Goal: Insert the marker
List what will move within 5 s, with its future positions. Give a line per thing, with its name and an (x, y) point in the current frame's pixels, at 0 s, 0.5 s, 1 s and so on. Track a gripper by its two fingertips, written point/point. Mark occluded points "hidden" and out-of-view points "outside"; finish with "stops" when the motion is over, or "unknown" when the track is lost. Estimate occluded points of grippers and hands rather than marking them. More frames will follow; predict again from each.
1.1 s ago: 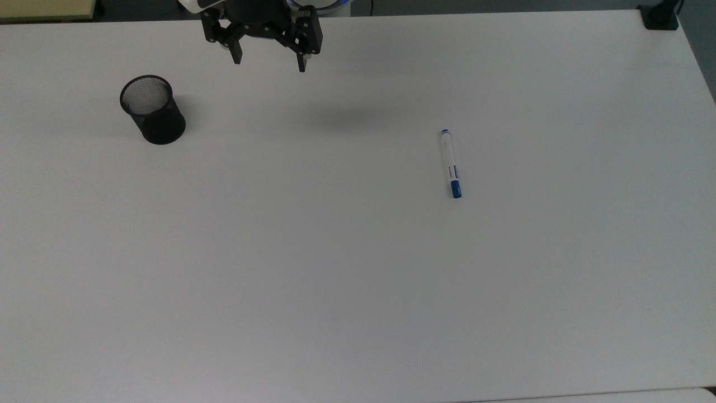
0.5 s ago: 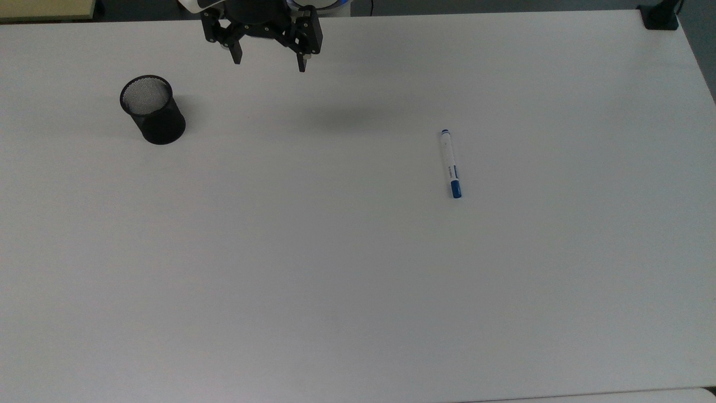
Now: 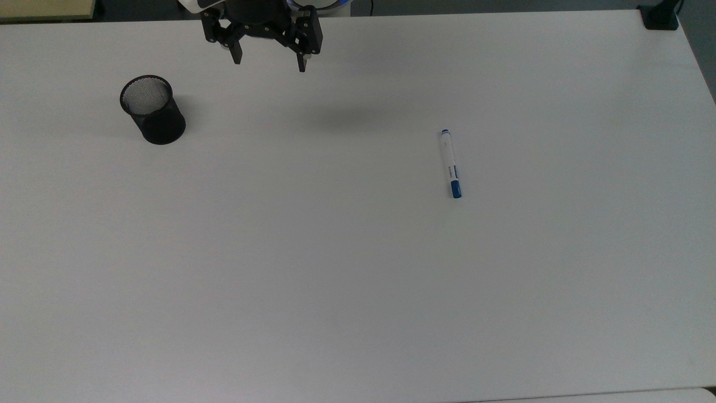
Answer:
gripper: (247, 63)/(306, 70) (248, 63)/(307, 70) (249, 66)/(308, 73) (281, 78)/(339, 82) (327, 125)/(380, 125) (369, 148)/(417, 149) (406, 161)/(451, 165) (419, 171)/(459, 178) (430, 180)/(456, 184) (440, 184)/(449, 185) (443, 184)/(453, 185)

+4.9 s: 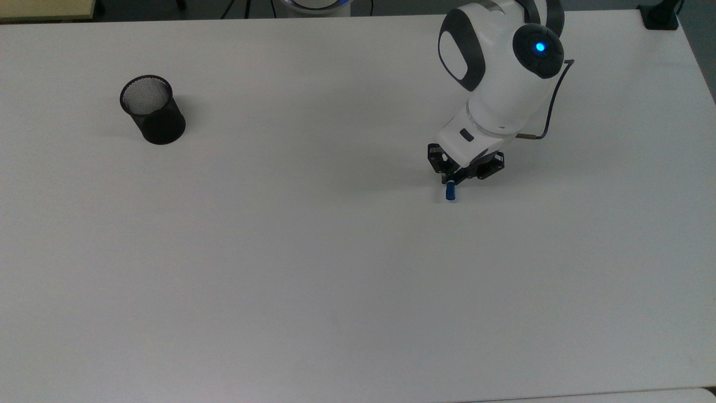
white marker with blue cap: (450, 166) (400, 146) (305, 114) (223, 97) (144, 93) (129, 108) (126, 106) (129, 105) (137, 101) (144, 107) (144, 107)
gripper: (443, 185)/(452, 186) (397, 168)/(408, 170) (292, 130)/(304, 133) (205, 114)/(217, 117) (128, 109)/(139, 113) (109, 124)/(118, 129) (101, 120)/(111, 125) (111, 121)/(120, 126) (106, 118)/(124, 127) (95, 111)/(118, 122) (88, 66)/(140, 88)

